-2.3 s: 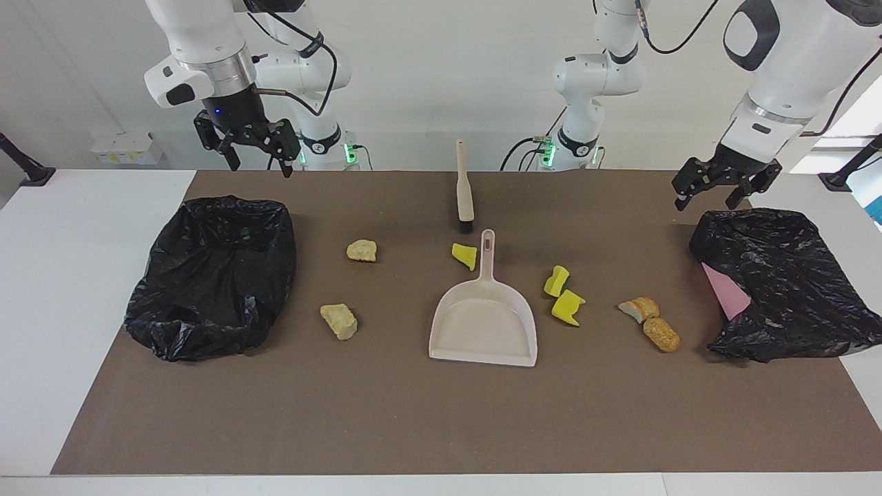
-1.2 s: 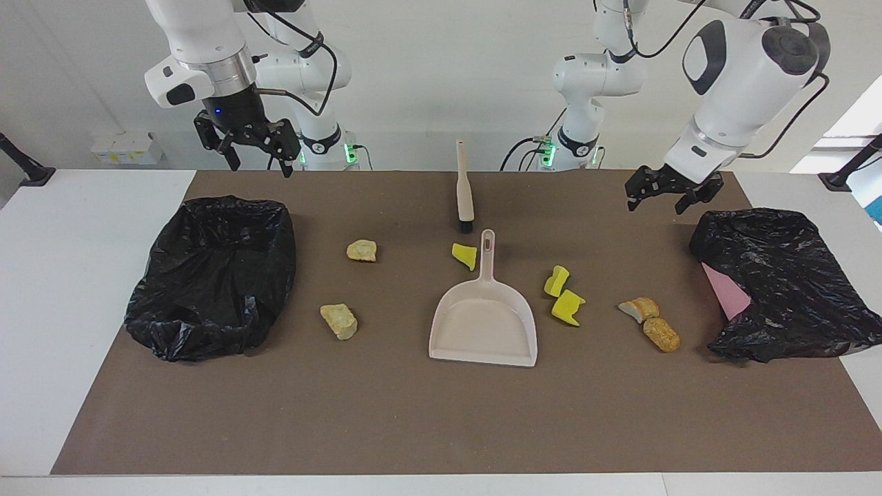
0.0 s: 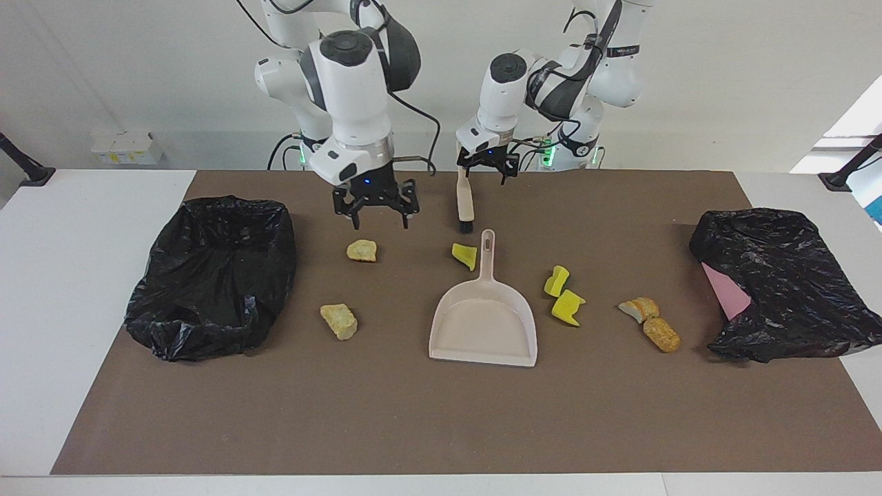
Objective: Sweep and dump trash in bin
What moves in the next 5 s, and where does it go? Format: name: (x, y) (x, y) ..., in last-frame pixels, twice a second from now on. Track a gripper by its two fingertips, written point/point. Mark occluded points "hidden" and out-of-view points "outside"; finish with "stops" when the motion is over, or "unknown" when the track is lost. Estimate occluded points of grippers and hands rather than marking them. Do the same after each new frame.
beige dustpan: (484, 316) (484, 316) (484, 316) (489, 316) (494, 316) (496, 316) (507, 303) (520, 279) (513, 265) (502, 260) (492, 260)
beige hand brush: (464, 190) hidden (464, 190) (464, 191) hidden hidden (579, 220) (642, 254) (674, 283) (656, 295) (592, 286)
small yellow sponge piece: (555, 281) (555, 281) (555, 281) (555, 281) (555, 281) (555, 281) (555, 281) hidden (555, 281) (555, 281) (534, 270)
large yellow sponge piece: (566, 307) (566, 307) (566, 307) (566, 307) (566, 307) (566, 307) (566, 307) (566, 307) (566, 307) (566, 307) (536, 302)
striped croissant piece: (638, 309) (638, 309) (638, 309) (638, 309) (638, 309) (638, 309) (638, 309) (638, 309) (638, 309) (619, 306) (563, 292)
golden brown bread roll: (661, 333) (661, 333) (661, 333) (661, 333) (661, 333) (661, 333) (661, 333) (661, 333) (661, 333) (638, 332) (575, 317)
robot's left gripper: (468, 176)/(500, 183) (449, 163)/(479, 170) (448, 162)/(476, 169) (458, 171)/(466, 173) (479, 175)/(488, 175) (513, 175)/(523, 174) (561, 193)/(570, 191) (620, 230)/(630, 228) (665, 262)/(675, 261) (644, 271)/(654, 270) (577, 260)/(587, 261)
robot's right gripper: (358, 226)/(402, 226) (430, 253)/(471, 252) (470, 269)/(504, 267) (479, 271)/(501, 270) (478, 270)/(498, 271) (481, 271)/(495, 271) (484, 261)/(497, 259) (475, 244)/(485, 237) (466, 243)/(471, 234) (456, 243)/(460, 235) (446, 241)/(451, 233)

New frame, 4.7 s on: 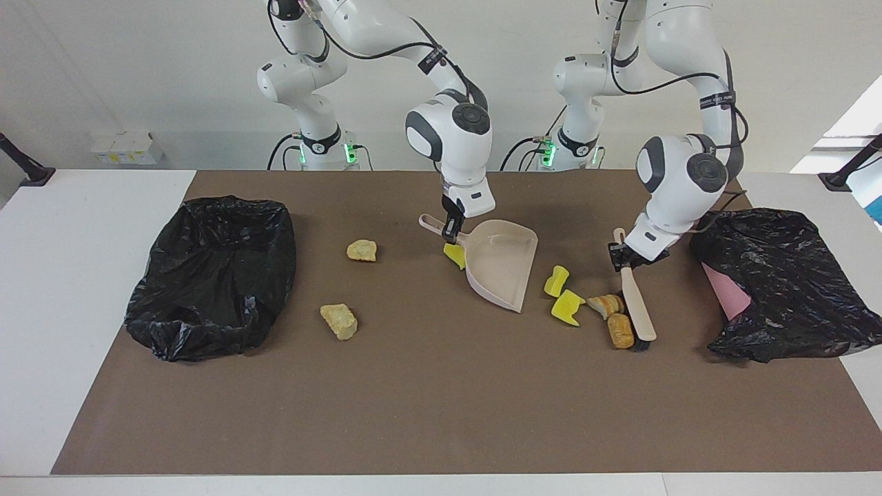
beige dustpan: (496, 259) (489, 260) (489, 260) (488, 262) (477, 268) (391, 263) (282, 260) (216, 252) (200, 241) stops
beige hand brush: (634, 296) (558, 277) (530, 260) (549, 262) (576, 255) (536, 226) (490, 208) stops
small yellow sponge piece: (555, 281) (516, 261) (497, 248) (490, 245) (479, 249) (396, 240) (292, 237) (229, 228) (214, 217) stops
large yellow sponge piece: (566, 307) (511, 298) (484, 282) (475, 280) (461, 285) (377, 281) (267, 281) (193, 268) (175, 253) stops
striped croissant piece: (605, 304) (529, 283) (501, 269) (494, 267) (485, 271) (405, 263) (302, 259) (232, 252) (214, 242) stops
golden brown bread roll: (620, 331) (539, 306) (505, 291) (496, 291) (485, 297) (404, 291) (295, 289) (217, 281) (196, 270) (193, 271) (189, 271)
robot's left gripper: (616, 269)/(626, 269) (550, 246)/(560, 248) (516, 225)/(525, 228) (552, 237)/(562, 239) (564, 229)/(574, 229) (522, 203)/(531, 201) (476, 190)/(485, 189) (473, 195)/(495, 192) (510, 216)/(544, 212) (580, 232)/(617, 229) (643, 233)/(684, 231)
robot's right gripper: (451, 243)/(455, 234) (445, 241)/(449, 233) (444, 242)/(449, 233) (445, 243)/(450, 234) (429, 247)/(435, 238) (337, 244)/(343, 234) (223, 245)/(230, 234) (151, 227)/(161, 216) (139, 204)/(151, 194) (152, 197)/(164, 188) (139, 193)/(152, 185)

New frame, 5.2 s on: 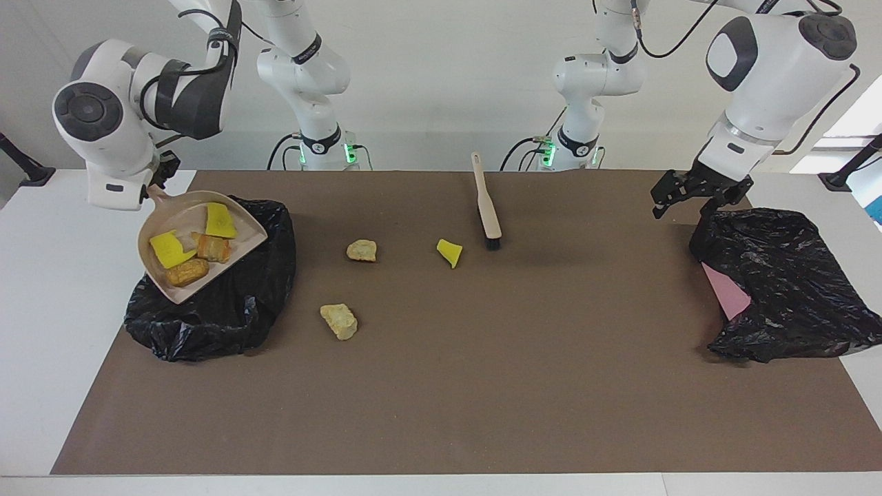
beige dustpan: (197, 241) (197, 238) (184, 233) (168, 226) (161, 217) (196, 235) (293, 262) (387, 288) (448, 318) (492, 324) (493, 325)
small yellow sponge piece: (219, 220) (245, 240) (249, 247) (249, 248) (247, 238) (247, 238) hidden (247, 238) stops
large yellow sponge piece: (170, 249) (189, 260) (185, 272) (178, 280) (177, 276) (179, 274) hidden (179, 274) stops
striped croissant piece: (209, 247) (230, 263) (230, 269) (225, 271) (219, 269) (219, 269) hidden (219, 269) stops
golden brown bread roll: (186, 271) (201, 294) stops
robot's right gripper: (145, 193)/(159, 185) (147, 189)/(161, 181) (138, 187)/(152, 179) (118, 171)/(134, 164) (110, 155)/(127, 149) (143, 176)/(160, 170) (238, 206)/(252, 198) (351, 233)/(365, 228) (432, 262)/(446, 261) (479, 274)/(492, 274) (481, 276)/(494, 276)

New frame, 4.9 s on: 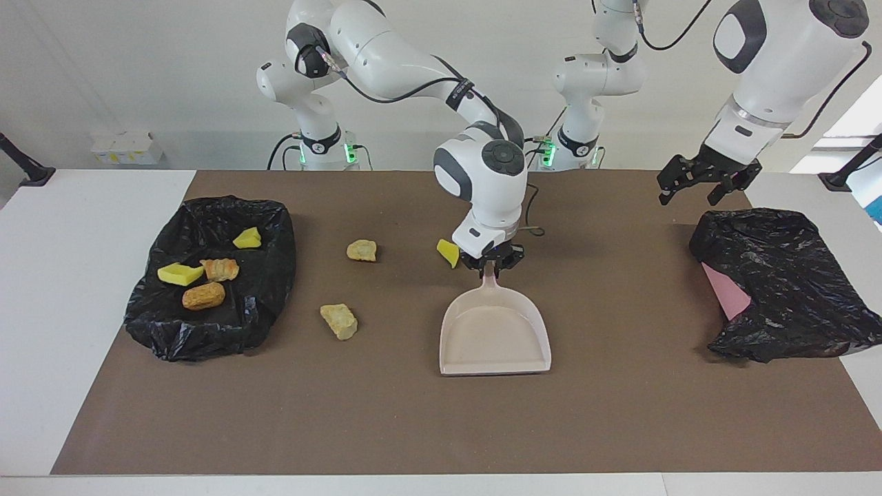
beige dustpan: (493, 325) (492, 325) (492, 325) (492, 325) (492, 325) (492, 325) (492, 325) (489, 326) (494, 330) (511, 336) (530, 332)
beige hand brush: hidden hidden hidden (487, 204) (487, 204) (487, 204) (487, 204) (485, 202) (471, 198) (432, 198) (387, 209)
robot's left gripper: (666, 202)/(711, 202) (666, 202)/(711, 202) (666, 202)/(711, 202) (662, 205)/(707, 206) (620, 223)/(666, 226) (549, 244)/(593, 248) (479, 262)/(518, 265) (472, 266)/(502, 268) (484, 271)/(497, 272) (504, 278)/(517, 279) (532, 269)/(545, 273)
robot's right gripper: (482, 276)/(495, 276) (482, 277)/(495, 277) (476, 262)/(503, 261) (471, 198)/(500, 196) (468, 175)/(494, 172) (468, 177)/(491, 174) (467, 176)/(489, 173) (474, 175)/(482, 174) (472, 166)/(481, 165) (437, 164)/(446, 166) (390, 174)/(398, 179)

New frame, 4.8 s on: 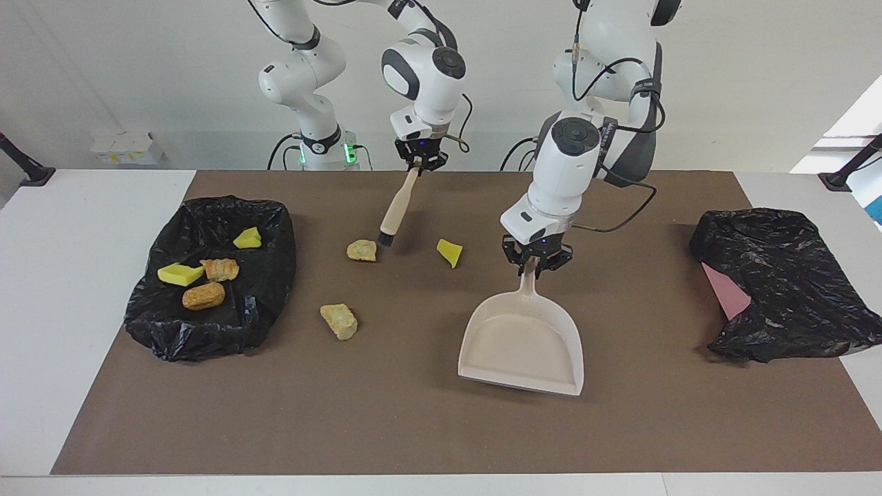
beige dustpan: (522, 340) (541, 319) (556, 298) (554, 279) (533, 263) (516, 258) (509, 257) (503, 254) stops
beige hand brush: (400, 204) (368, 217) (356, 230) (379, 244) (396, 263) (358, 301) (308, 331) (323, 323) (377, 284) (416, 257) (445, 245)
yellow sponge wedge: (449, 252) (449, 252) (449, 252) (450, 252) (451, 251) (452, 251) (452, 251) (450, 250) (449, 249) (452, 231) (458, 229)
small pale bread piece: (361, 251) (361, 251) (369, 251) (396, 252) (417, 253) (426, 254) (428, 256) (427, 255) (427, 255) (439, 242) (454, 244)
large pale bread piece: (339, 321) (339, 321) (339, 321) (339, 321) (339, 321) (339, 321) (339, 321) (344, 319) (392, 282) (432, 263) (458, 261)
robot's left gripper: (522, 274)/(536, 276) (554, 258)/(568, 264) (599, 247)/(610, 256) (612, 236)/(620, 246) (588, 229)/(594, 238) (563, 233)/(567, 243) (560, 233)/(564, 242) (551, 230)/(556, 239) (549, 230)/(553, 239) (548, 228)/(552, 237) (541, 231)/(545, 240)
robot's right gripper: (411, 171)/(419, 174) (376, 179)/(384, 183) (361, 194)/(370, 198) (402, 208)/(410, 211) (414, 214)/(424, 216) (353, 255)/(364, 255) (288, 285)/(300, 284) (310, 276)/(321, 276) (366, 236)/(376, 235) (408, 210)/(418, 209) (446, 201)/(455, 201)

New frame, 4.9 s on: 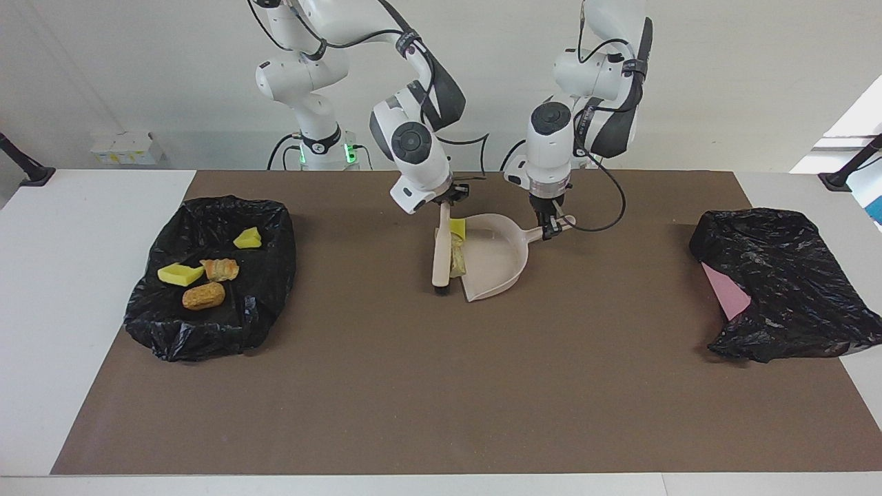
beige dustpan: (496, 254) (491, 256) (504, 268) (533, 279) (585, 272) (660, 265) (747, 256) (812, 254) (831, 255) (838, 246) (841, 241)
beige hand brush: (442, 247) (465, 234) (449, 232) (456, 208) (461, 192) stops
yellow sponge wedge: (456, 229) (471, 229) (485, 237) (513, 245) (569, 236) (644, 229) (729, 222) (787, 219) (806, 226) (784, 242) (772, 252)
small pale bread piece: (453, 245) (456, 238) (471, 249) (496, 256) (548, 245) (621, 238) (705, 231) (758, 229) (770, 236) (748, 247) (735, 254)
large pale bread piece: (455, 260) (485, 263) (500, 274) (526, 286) (578, 279) (655, 274) (744, 266) (810, 259) (814, 265) (775, 278) (752, 287)
robot's left gripper: (542, 230)/(546, 239) (537, 235)/(541, 243) (553, 245)/(557, 255) (586, 260)/(591, 270) (635, 254)/(642, 265) (710, 246)/(717, 258) (803, 230)/(814, 241) outside outside outside outside
robot's right gripper: (442, 203)/(451, 203) (465, 190)/(475, 190) (446, 187)/(456, 187) (445, 170)/(455, 169) (462, 148)/(470, 148) (452, 154)/(460, 154) (452, 156)/(461, 156) (451, 157)/(460, 157) (447, 164)/(472, 165) (405, 185)/(442, 188) (331, 194)/(374, 195)

